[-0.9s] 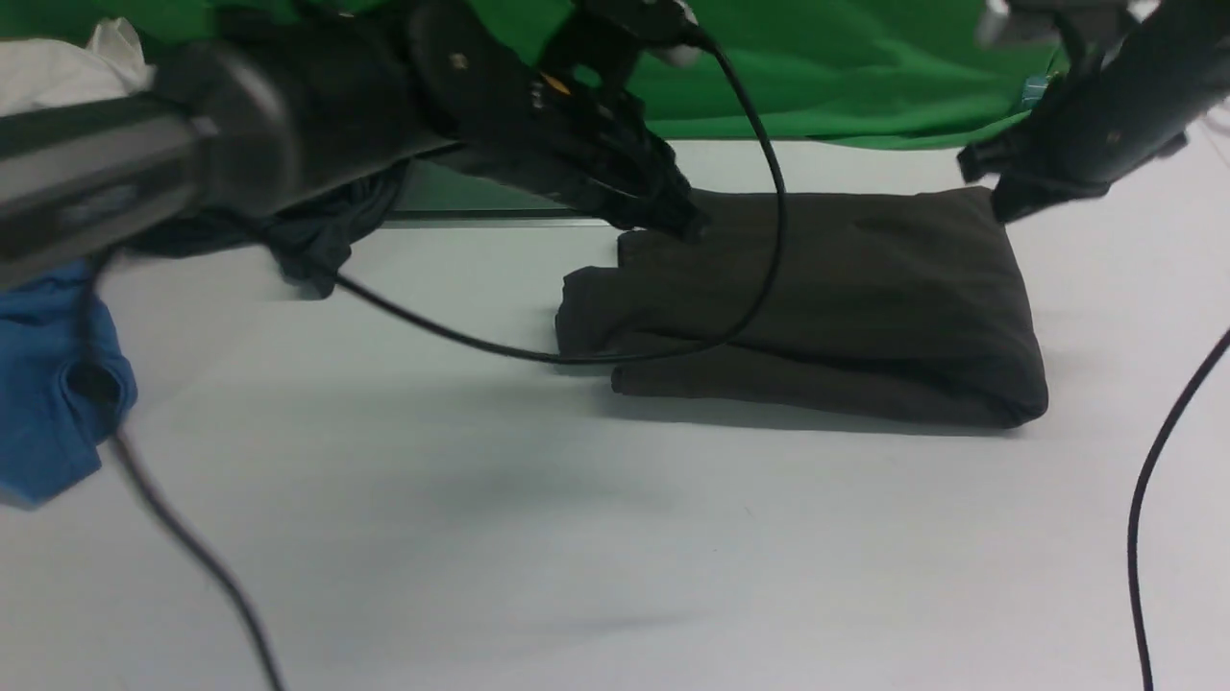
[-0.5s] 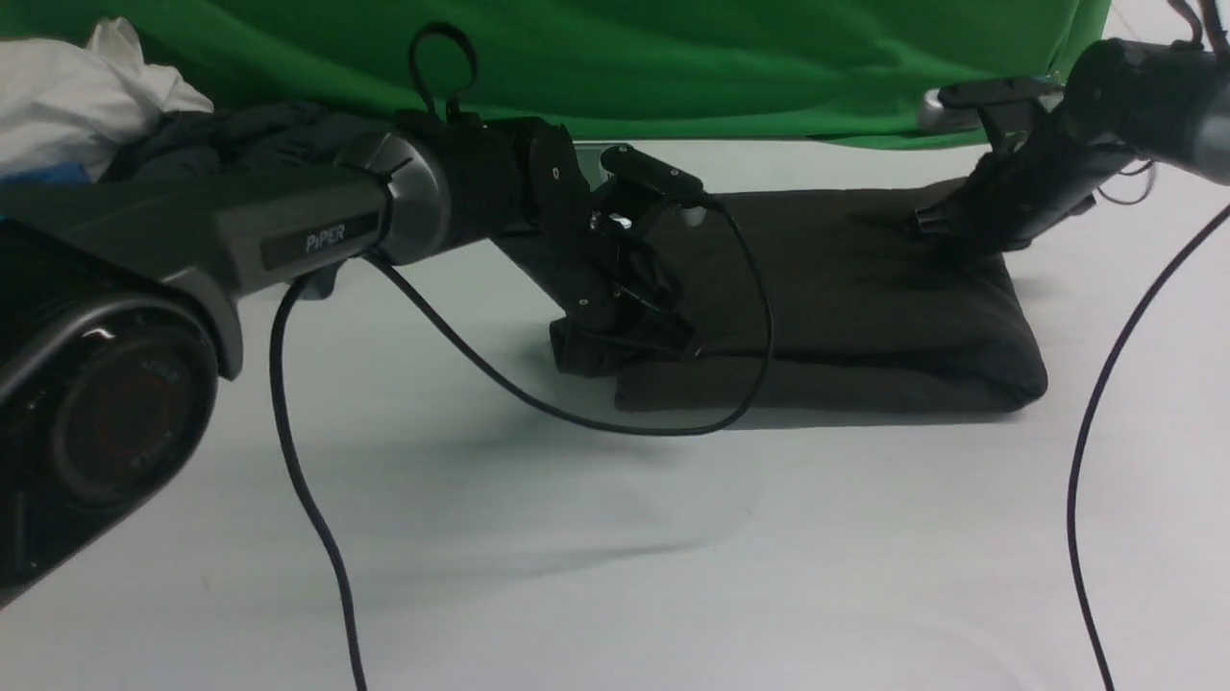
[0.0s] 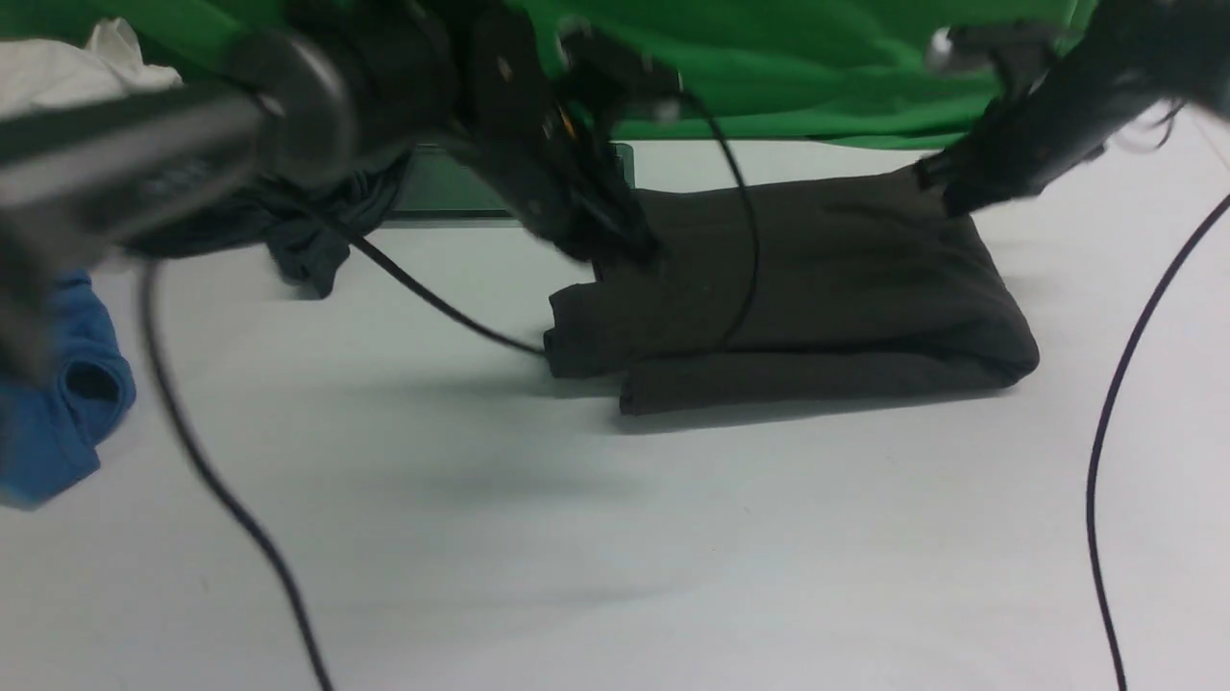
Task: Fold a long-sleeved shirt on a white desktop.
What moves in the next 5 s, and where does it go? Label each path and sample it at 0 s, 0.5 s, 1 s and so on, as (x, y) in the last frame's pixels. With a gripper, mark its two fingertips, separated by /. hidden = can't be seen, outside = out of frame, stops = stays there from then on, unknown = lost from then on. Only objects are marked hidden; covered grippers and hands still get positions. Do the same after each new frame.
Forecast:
robot's left gripper: (617, 242)/(618, 243) outside (153, 157)/(157, 159) (160, 515)/(164, 517) (224, 598)/(227, 600) (224, 607)/(227, 609) (223, 607)/(226, 609) (222, 607)/(225, 609) (132, 531)/(136, 533) (93, 584)/(96, 585) (92, 584)/(96, 584)
robot's right gripper: (949, 203)/(951, 202) (1174, 86)/(1179, 85) outside outside outside outside outside outside outside stops

